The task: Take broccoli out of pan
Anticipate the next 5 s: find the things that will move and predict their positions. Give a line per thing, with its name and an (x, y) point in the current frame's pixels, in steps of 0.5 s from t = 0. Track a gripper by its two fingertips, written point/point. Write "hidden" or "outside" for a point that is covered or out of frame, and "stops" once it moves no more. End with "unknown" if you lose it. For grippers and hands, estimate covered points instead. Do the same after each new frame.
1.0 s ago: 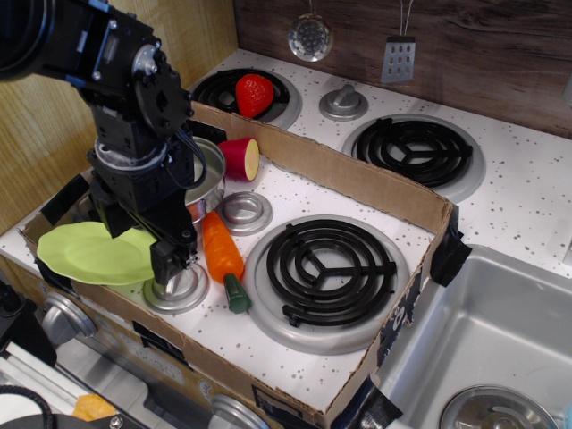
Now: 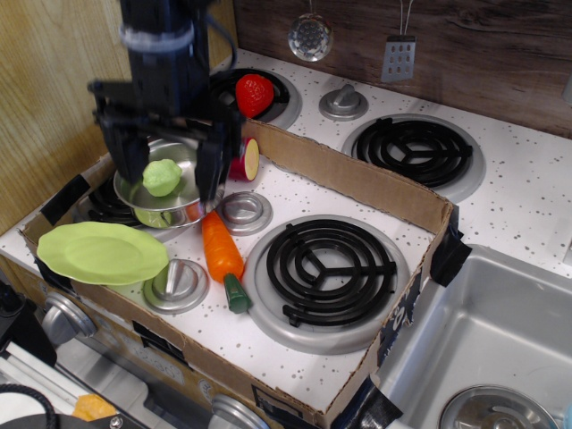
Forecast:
light green toy broccoli: (162, 177) (162, 177) (162, 177) (162, 177) (162, 177) (165, 175) (164, 173) (152, 146) (196, 114) (268, 147) (296, 182)
black robot gripper: (132, 182)/(207, 200) (114, 162)/(191, 155) (105, 173)/(173, 160) (125, 173)/(189, 158) (139, 179)/(202, 163) (145, 197)/(205, 180) (147, 196)/(193, 183) (135, 172)/(183, 160) (176, 140)/(226, 128) (249, 175)/(298, 163) (278, 208)/(324, 197)

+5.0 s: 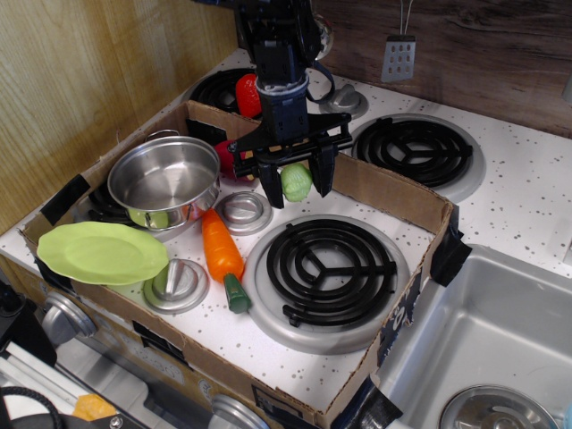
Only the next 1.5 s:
light green toy broccoli: (296, 182) (289, 198) (293, 201) (293, 201)
black robot gripper: (278, 208)/(324, 197) (263, 206)/(320, 191) (257, 170)/(323, 156) (252, 143)/(322, 131)

